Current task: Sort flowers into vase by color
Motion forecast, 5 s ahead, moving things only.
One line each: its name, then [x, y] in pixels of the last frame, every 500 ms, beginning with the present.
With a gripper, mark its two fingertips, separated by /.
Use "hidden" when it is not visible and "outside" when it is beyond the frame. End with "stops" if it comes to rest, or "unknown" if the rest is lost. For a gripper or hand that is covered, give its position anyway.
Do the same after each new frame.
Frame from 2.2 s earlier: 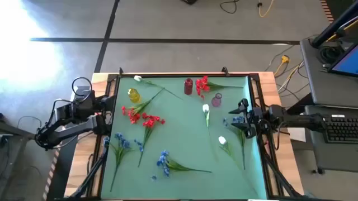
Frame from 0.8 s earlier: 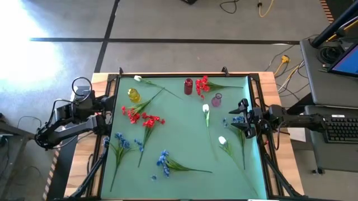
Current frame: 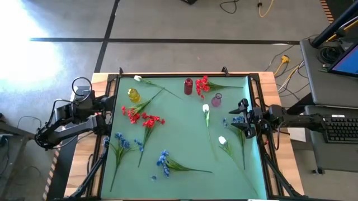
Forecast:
robot's left gripper: [107, 96]/[115, 96] [107, 96]/[115, 96] [116, 110]/[106, 124] [126, 117]/[115, 129] [131, 116]/[122, 128] [133, 114]/[122, 125] [134, 116]/[122, 125] [149, 112]/[147, 120] [150, 109]/[151, 117] stops
robot's right gripper: [228, 125]/[226, 115] [228, 125]/[226, 115] [228, 125]/[226, 115] [228, 112]/[227, 105] [223, 107]/[225, 100] [222, 114]/[225, 110] [220, 124]/[224, 122] [216, 122]/[221, 120] [211, 124]/[217, 121] [210, 125]/[217, 121] [209, 122]/[216, 118]

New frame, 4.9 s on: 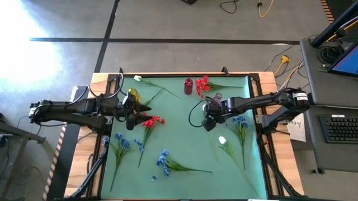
white tulip: [209, 127] [209, 127] [209, 127] [208, 127] [205, 126] [190, 117] [180, 98] [182, 74] [195, 55] [197, 52] [195, 55]
robot's left gripper: [151, 110]/[152, 118] [151, 111]/[152, 119] [151, 112]/[151, 121] [151, 113]/[152, 122] [152, 114]/[154, 122] [153, 114]/[154, 122] [153, 113]/[154, 122] [154, 113]/[156, 122] [157, 113]/[159, 121] stops
robot's right gripper: [209, 123]/[216, 118] [206, 121]/[213, 118] [204, 125]/[211, 121] [206, 125]/[209, 123] [204, 124]/[205, 124] [185, 116]/[186, 116] [175, 102]/[175, 102] [179, 72]/[179, 72] [196, 51]/[197, 51] [196, 52]/[196, 51] [193, 55]/[193, 55]

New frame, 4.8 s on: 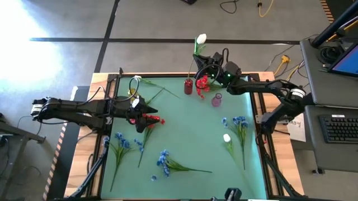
white tulip: [196, 54] [194, 57] [192, 62] [189, 67] [185, 68] [180, 72] stops
red flower bunch: [149, 132] [149, 132] [149, 132] [149, 132] [149, 132] [149, 132] [149, 132] [150, 132] [151, 132] [155, 125] [152, 105]
robot's left gripper: [158, 112]/[159, 121] [158, 112]/[159, 121] [158, 112]/[159, 121] [157, 113]/[159, 121] [148, 120]/[152, 127] [145, 132]/[151, 137] [143, 133]/[151, 139] [146, 134]/[152, 139] [150, 136]/[150, 137] [153, 133]/[153, 133] [156, 108]/[156, 108]
robot's right gripper: [193, 54]/[194, 54] [192, 58]/[192, 57] [191, 61]/[192, 59] [190, 67]/[194, 64] [195, 73]/[200, 69] [199, 77]/[203, 74] [199, 81]/[203, 77] stops

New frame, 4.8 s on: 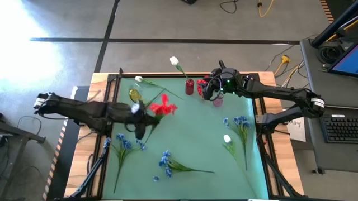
red flower bunch: [159, 115] [141, 90] [126, 73] [124, 71] [125, 72] [126, 74] [128, 75] [126, 74] stops
robot's left gripper: [159, 120]/[159, 120] [146, 80]/[146, 80] [129, 73]/[129, 73] [127, 74]/[127, 74] [128, 75]/[128, 75] [128, 81]/[131, 81] [120, 85]/[129, 88] [123, 95]/[130, 99] [119, 103]/[125, 107] [131, 109]/[134, 114] [141, 108]/[140, 113]
robot's right gripper: [199, 83]/[203, 79] [199, 84]/[203, 79] [199, 84]/[203, 80] [199, 84]/[203, 80] [199, 84]/[203, 80] [199, 84]/[203, 80] [199, 85]/[203, 82] [203, 96]/[207, 92] [216, 113]/[221, 109] [227, 122]/[233, 119] [236, 132]/[246, 128]

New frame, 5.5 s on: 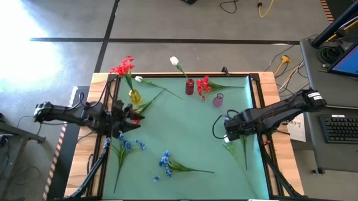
blue flower bunch: [241, 133] [240, 133] [238, 132] [232, 125] [211, 105] [222, 87] [232, 74] [232, 75] [229, 79] [226, 84] [228, 85]
robot's left gripper: [144, 119]/[141, 127] [146, 121]/[144, 129] [148, 121]/[147, 130] [149, 122]/[148, 130] [150, 121]/[149, 129] [152, 122]/[152, 130] [153, 121]/[153, 129] [154, 121]/[154, 129] [154, 121]/[154, 130] [154, 121]/[154, 130] [151, 126]/[153, 132]
robot's right gripper: [239, 137]/[248, 135] [239, 138]/[246, 136] [239, 136]/[240, 135] [235, 130]/[235, 129] [210, 108]/[211, 108] [206, 87]/[206, 86] [230, 74]/[230, 74] [228, 77]/[229, 77] [224, 80]/[228, 78] [223, 84]/[230, 81] [224, 92]/[231, 88]

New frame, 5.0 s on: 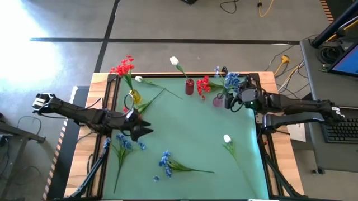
blue flower bunch: [228, 85] [228, 86] [229, 87] [229, 88] [227, 90] stops
robot's left gripper: [151, 126]/[153, 132] [142, 130]/[146, 136] [134, 141]/[140, 147] [127, 146]/[134, 152] [128, 146]/[134, 152] [141, 136]/[147, 143] [145, 128]/[150, 135] [145, 128]/[150, 136] [147, 110]/[153, 117] [148, 103]/[154, 110] [148, 101]/[153, 108]
robot's right gripper: [224, 92]/[231, 88] [226, 100]/[233, 97] [225, 108]/[231, 105] [225, 116]/[230, 113] [216, 131]/[220, 126] [214, 136]/[217, 130] [216, 135]/[219, 129] [217, 132]/[219, 125] stops

